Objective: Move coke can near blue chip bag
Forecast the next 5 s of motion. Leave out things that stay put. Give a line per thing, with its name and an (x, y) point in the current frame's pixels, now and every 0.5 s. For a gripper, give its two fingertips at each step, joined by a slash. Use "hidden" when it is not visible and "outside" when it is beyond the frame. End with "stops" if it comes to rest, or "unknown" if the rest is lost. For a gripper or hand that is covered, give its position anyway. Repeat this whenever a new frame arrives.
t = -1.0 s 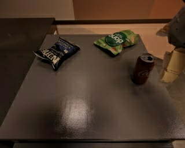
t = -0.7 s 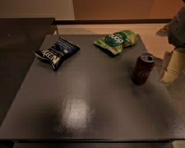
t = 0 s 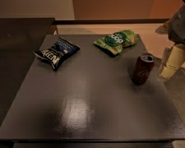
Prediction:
red coke can: (143, 69) (143, 69) (143, 69) (143, 69) (143, 69) (142, 67) (139, 65) (127, 59) (99, 50) (88, 48) (81, 48)
robot gripper: (161, 79)/(157, 31) (156, 80)/(154, 35) (151, 80)/(150, 40) (149, 81)/(149, 44) (147, 80)/(147, 49) (142, 74)/(144, 55) (138, 69)/(140, 55) (125, 64)/(128, 50) (97, 53)/(99, 42) (86, 51)/(88, 40) (79, 51)/(81, 41)

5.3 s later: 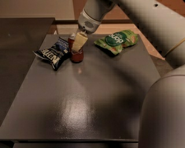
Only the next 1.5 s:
robot gripper: (74, 51)/(76, 41) (74, 53)/(77, 39) (73, 54)/(77, 38) (73, 55)/(77, 36)

